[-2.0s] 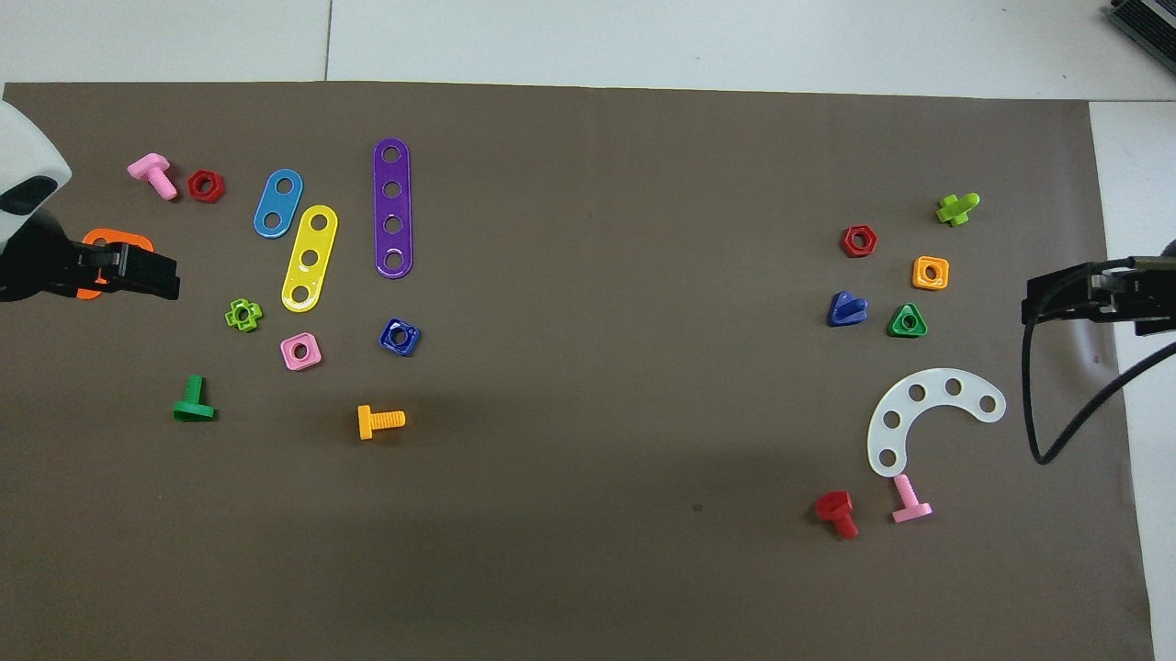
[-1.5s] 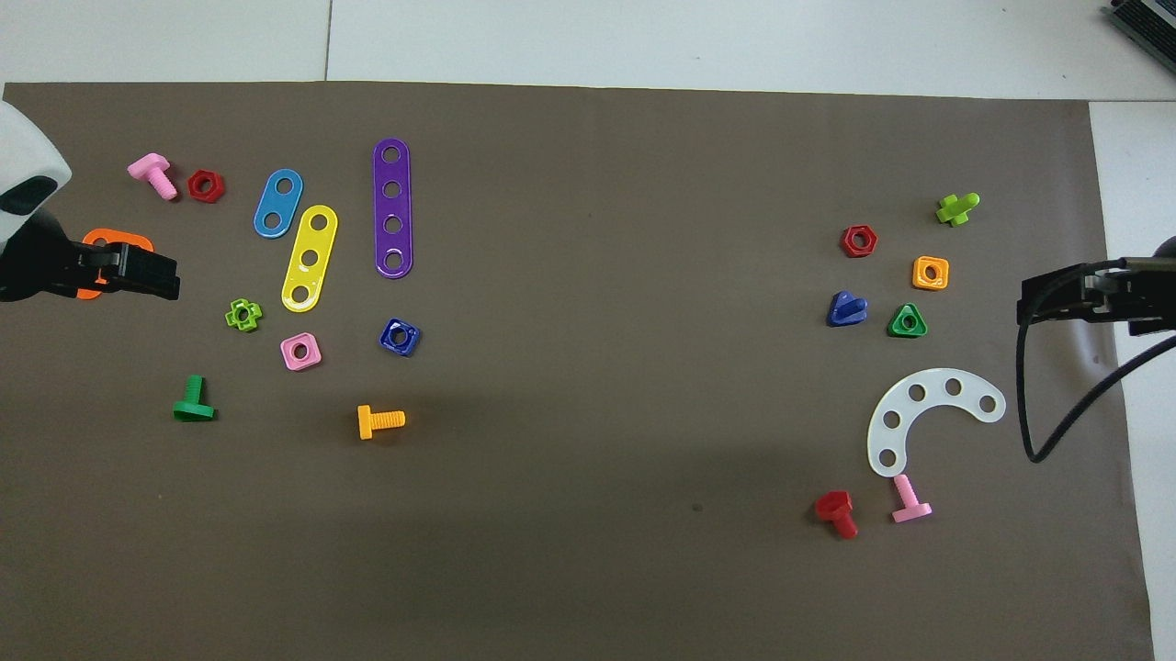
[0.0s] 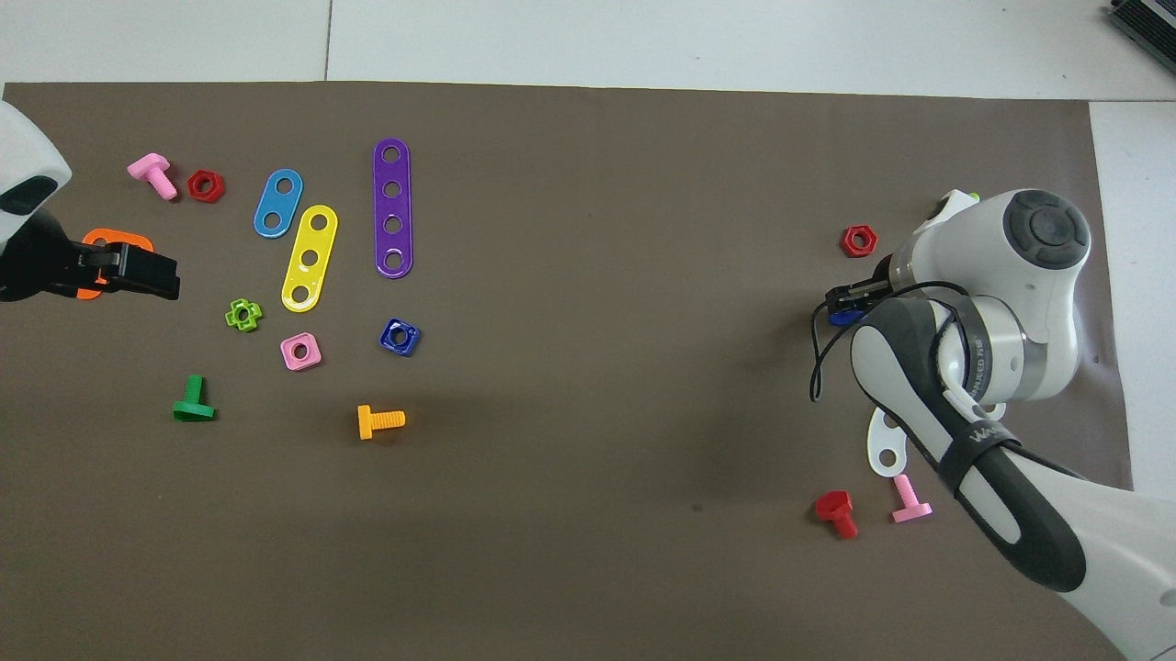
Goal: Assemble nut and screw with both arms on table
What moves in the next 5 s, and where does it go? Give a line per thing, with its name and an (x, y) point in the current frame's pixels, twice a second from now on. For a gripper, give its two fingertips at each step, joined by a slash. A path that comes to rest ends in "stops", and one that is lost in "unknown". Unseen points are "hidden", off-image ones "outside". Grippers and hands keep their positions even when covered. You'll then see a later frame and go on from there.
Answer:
blue triangular-head screw: (847, 310) (847, 310) (845, 309) (838, 285) (788, 277) hidden hidden hidden hidden (590, 351) (590, 351)
robot's left gripper: (167, 286)/(70, 284) (167, 286)/(70, 284) (167, 286)/(70, 284) (167, 286)/(70, 284) (167, 286)/(70, 284) (167, 286)/(70, 284) (167, 286)/(70, 284) (167, 286)/(70, 284) (168, 287)/(72, 286) (184, 289)/(87, 285) (241, 297)/(147, 287)
robot's right gripper: (875, 297)/(835, 304) (865, 302)/(835, 308) (860, 307)/(840, 311) (856, 289)/(843, 290) (746, 289)/(731, 287) (642, 315)/(628, 311) (601, 340)/(588, 336) (604, 352)/(578, 345) (680, 311)/(610, 287) (869, 248)/(790, 227) (1082, 281)/(989, 264)

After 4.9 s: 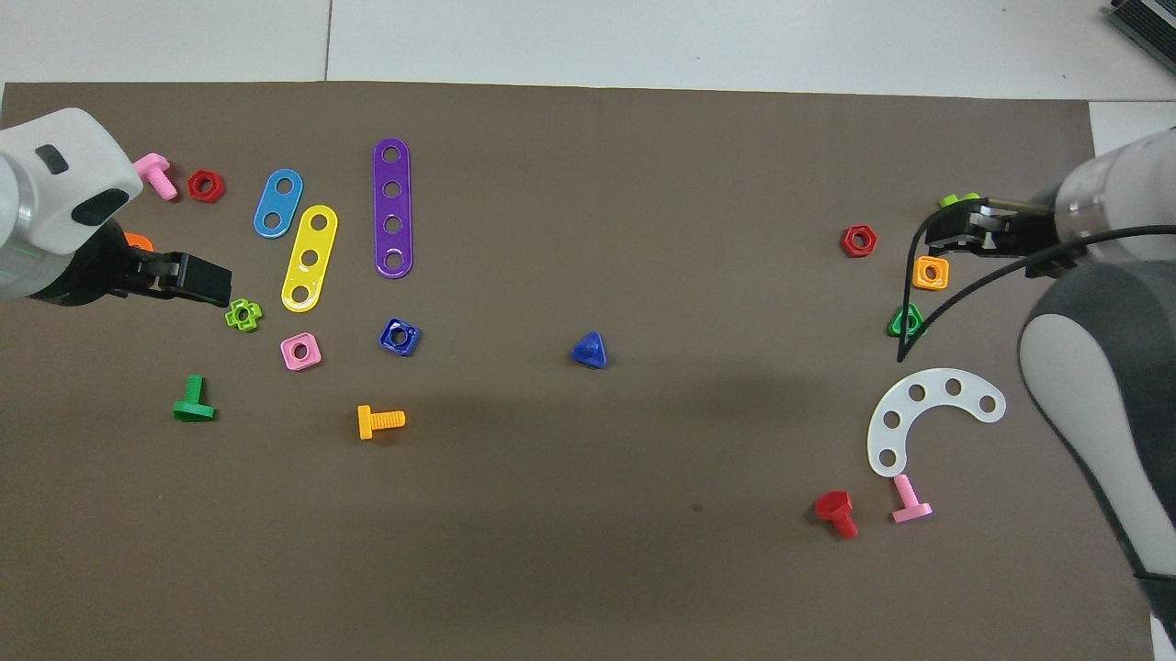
blue square nut: (399, 336) (399, 336) (399, 336) (399, 336) (399, 336) (399, 336) (399, 336) (403, 335) (404, 334) (404, 320) (456, 319)
robot's left gripper: (218, 293)/(123, 284) (328, 278)/(243, 269) (412, 300)/(345, 288) (441, 329)/(383, 307) (422, 331)/(369, 306) (419, 345)/(369, 319) (421, 351)/(376, 327) (415, 346)/(381, 328) (411, 344)/(384, 330) (414, 326)/(385, 315) (467, 318)/(434, 314)
robot's right gripper: (1026, 265)/(936, 246) outside/(1079, 307) (1133, 325)/(1031, 313) (1134, 334)/(1032, 322) stops

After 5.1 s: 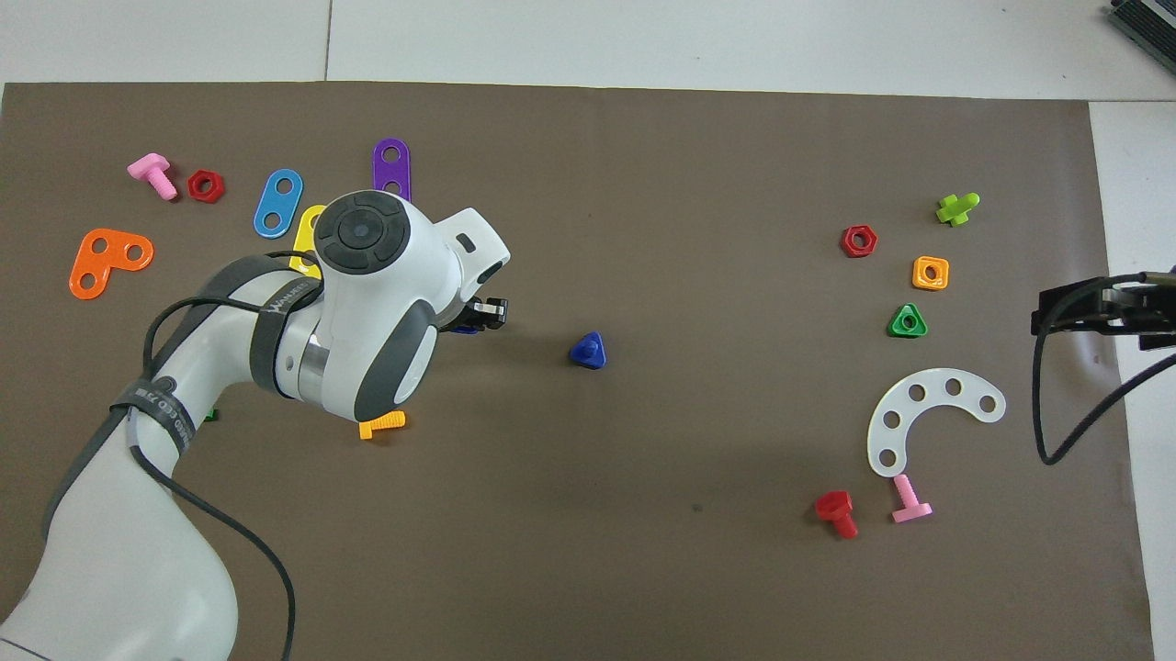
blue square nut: (465, 319) (546, 323) (591, 318) hidden hidden hidden hidden hidden hidden hidden (590, 345)
robot's left gripper: (478, 318)/(445, 315) (553, 321)/(518, 322) (594, 316)/(560, 319) (605, 328)/(571, 330) (605, 337)/(572, 339) (607, 345)/(575, 348) (608, 346)/(576, 349) (608, 342)/(576, 345) (616, 340)/(566, 344) (620, 327)/(554, 333) (497, 257)/(420, 265)

